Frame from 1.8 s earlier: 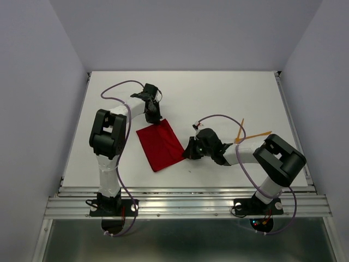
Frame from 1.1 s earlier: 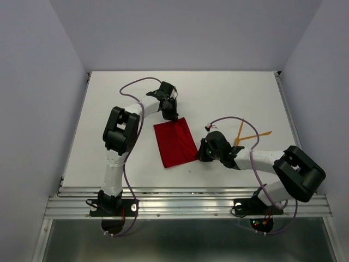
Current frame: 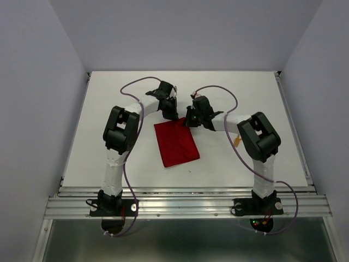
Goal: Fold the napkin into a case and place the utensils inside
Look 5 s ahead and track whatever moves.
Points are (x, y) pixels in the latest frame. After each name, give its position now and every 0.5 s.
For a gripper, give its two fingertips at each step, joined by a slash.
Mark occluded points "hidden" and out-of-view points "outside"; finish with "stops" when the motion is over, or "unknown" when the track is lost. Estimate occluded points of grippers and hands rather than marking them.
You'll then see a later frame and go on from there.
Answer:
red cloth napkin: (176, 142) (176, 142) (176, 142) (176, 142) (171, 139) (170, 138) stops
robot's left gripper: (178, 120)/(178, 120) (175, 114)/(175, 114) (175, 120)/(175, 120) (173, 123)/(173, 123) (176, 120)/(176, 120) (175, 118)/(175, 118) (157, 117)/(167, 116) (150, 128)/(160, 126) (154, 124)/(160, 123) (159, 122)/(159, 122) (164, 118)/(164, 118)
robot's right gripper: (183, 124)/(183, 124) (183, 122)/(183, 122) (183, 123)/(183, 123) (183, 123)/(183, 123) (185, 124)/(185, 124) (190, 127)/(190, 127) (189, 126)/(189, 126) (183, 118)/(183, 118) stops

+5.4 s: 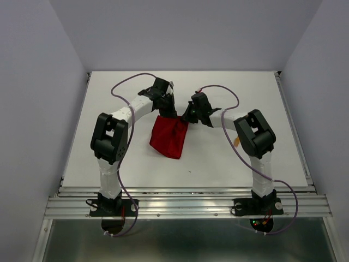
robot's left gripper: (176, 117)/(176, 117) (169, 120)/(177, 118) (151, 126)/(162, 123) (161, 126)/(161, 126) (165, 123)/(165, 123) (176, 119)/(176, 119) (180, 124)/(180, 124) (179, 126)/(179, 126) stops
robot's right gripper: (182, 118)/(182, 118) (182, 118)/(182, 118) (182, 118)/(182, 118) (182, 118)/(182, 118) (182, 118)/(182, 118) (182, 118)/(182, 118) (182, 118)/(182, 118) (182, 118)/(182, 118) (184, 119)/(184, 119) (187, 126)/(187, 126) (180, 134)/(180, 134)

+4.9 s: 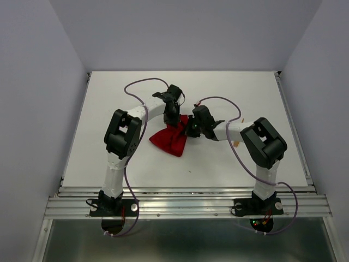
red cloth napkin: (172, 136) (169, 135) (167, 134) (165, 133) (165, 133) (166, 133) (169, 133) (167, 134) (162, 134) stops
robot's left gripper: (176, 127)/(176, 127) (174, 125)/(174, 125) (165, 118)/(178, 116) (142, 130)/(154, 126) (145, 150)/(150, 148) (150, 145)/(150, 145) (165, 140)/(165, 140) (156, 137)/(165, 136) (142, 119)/(150, 116) (147, 125)/(151, 124) (151, 124)/(151, 124)
robot's right gripper: (181, 134)/(181, 134) (177, 132)/(177, 132) (177, 132)/(177, 132) (177, 132)/(177, 132) (177, 132)/(177, 132) (177, 131)/(177, 131) (174, 131)/(174, 131) stops

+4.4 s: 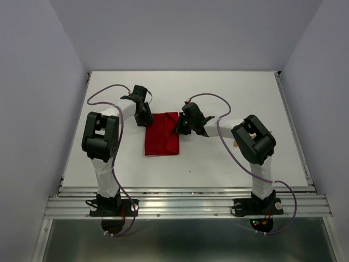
red cloth napkin: (162, 134) (162, 134) (162, 134) (160, 133) (162, 133) (165, 131) (166, 130) (166, 131) (167, 131) (169, 132) (170, 132)
robot's left gripper: (146, 125)/(152, 123) (150, 124)/(150, 124) (160, 119)/(160, 119) (167, 118)/(167, 118) (167, 118)/(167, 118) (167, 118)/(167, 118) (167, 117)/(167, 117) (168, 117)/(168, 117) (170, 117)/(170, 117) (175, 118)/(175, 118) (179, 119)/(179, 119)
robot's right gripper: (173, 131)/(173, 131) (173, 131)/(173, 131) (173, 131)/(173, 131) (171, 131)/(171, 131) (177, 126)/(177, 126) (189, 117)/(189, 117) (188, 119)/(188, 119) (186, 119)/(186, 119) (185, 118)/(185, 118) stops

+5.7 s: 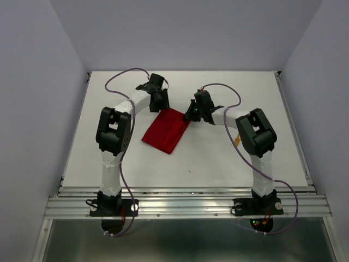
red cloth napkin: (166, 130) (166, 130) (166, 130) (170, 133) (172, 134) stops
robot's left gripper: (160, 112)/(169, 110) (163, 111)/(170, 110) (167, 112)/(167, 112) (170, 113)/(170, 113) (177, 114)/(177, 114) (180, 119)/(180, 119) stops
robot's right gripper: (184, 117)/(184, 117) (184, 117)/(184, 117) (183, 117)/(183, 117) (183, 116)/(183, 116) (183, 116)/(183, 116) (183, 116)/(183, 116) (187, 118)/(187, 119) (187, 119)/(191, 118) (186, 121)/(189, 119) (185, 118)/(186, 118) (186, 114)/(186, 114)

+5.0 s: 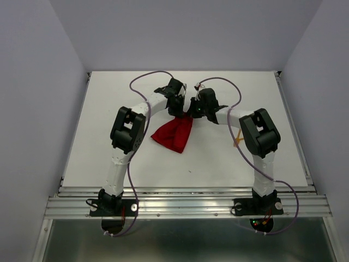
robot's right gripper: (186, 114)/(186, 114) (186, 115)/(186, 115) (187, 115)/(187, 115) (187, 115)/(187, 115) (188, 117)/(188, 117) (190, 118)/(192, 118) (187, 121)/(189, 121) (180, 122)/(188, 124) (180, 121)/(186, 123) (178, 122)/(183, 124) (179, 121)/(180, 122)

